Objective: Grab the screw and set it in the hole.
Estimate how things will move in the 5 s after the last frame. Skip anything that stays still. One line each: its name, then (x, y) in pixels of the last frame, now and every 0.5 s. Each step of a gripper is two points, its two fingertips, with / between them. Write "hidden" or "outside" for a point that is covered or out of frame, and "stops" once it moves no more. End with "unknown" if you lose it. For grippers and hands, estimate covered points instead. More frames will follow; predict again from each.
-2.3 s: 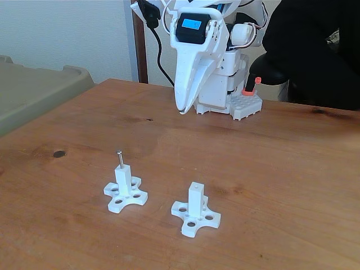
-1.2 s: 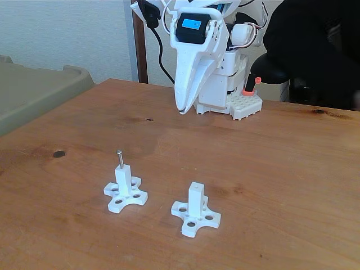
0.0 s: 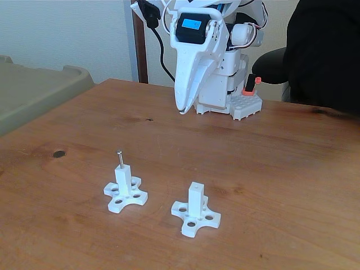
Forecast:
gripper: (182, 113)/(182, 113) (182, 113)/(182, 113) (179, 113)/(179, 113) (177, 90)/(177, 90) (171, 74)/(171, 74) (155, 96)/(155, 96) (133, 111)/(133, 111) (125, 121)/(118, 123) (128, 131)/(112, 137) (127, 138)/(107, 148) (127, 142)/(106, 152)

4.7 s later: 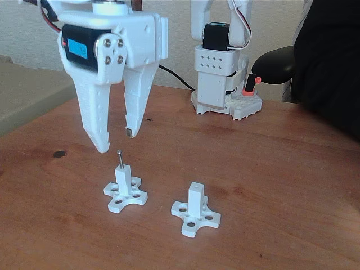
gripper: (128, 140)/(108, 150) (126, 144)/(106, 154) (128, 148)/(108, 159) (130, 153)/(111, 165) (128, 154)/(108, 166) (126, 158)/(108, 169) (126, 158)/(112, 166) (124, 163)/(111, 171) (124, 163)/(115, 169) (124, 162)/(117, 167) (122, 163)/(117, 166)

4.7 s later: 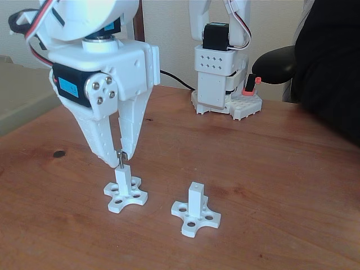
silver screw: (121, 161) (121, 161) (122, 160) (126, 155) (135, 155) (158, 156) (179, 155) (188, 160) (191, 165) (194, 170) (196, 173)
gripper: (124, 162)/(117, 167) (121, 164)/(119, 165) (118, 163)/(116, 164) (121, 153)/(119, 153) (136, 156)/(134, 157) (155, 152)/(154, 153) (182, 155)/(181, 156) (189, 160)/(188, 161) (200, 167)/(199, 168) (200, 174)/(199, 175) (199, 174)/(199, 175)

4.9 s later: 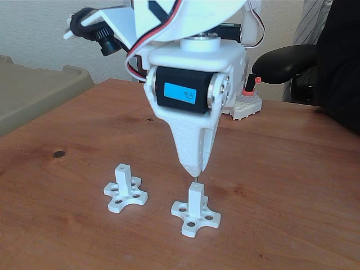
silver screw: (196, 173) (196, 173) (196, 174) (196, 175) (196, 176) (196, 177) (196, 178) (197, 180) stops
gripper: (199, 174)/(199, 175) (199, 174)/(199, 175) (199, 174)/(199, 175) (200, 177)/(199, 178) (200, 178)/(199, 179) (199, 178)/(199, 179) (199, 180)/(198, 181) (201, 181)/(200, 183) (201, 183)/(200, 185) (201, 182)/(196, 192) (203, 172)/(191, 193)

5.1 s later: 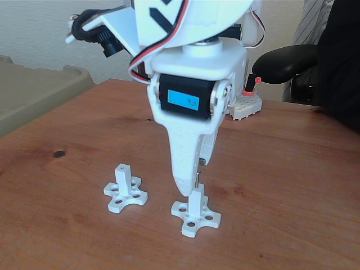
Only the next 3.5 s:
gripper: (203, 170)/(191, 191) (191, 152)/(175, 172) (170, 119)/(159, 125) (180, 87)/(180, 87) (176, 112)/(176, 112) (183, 126)/(183, 126) (182, 119)/(182, 119) (181, 117)/(181, 117)

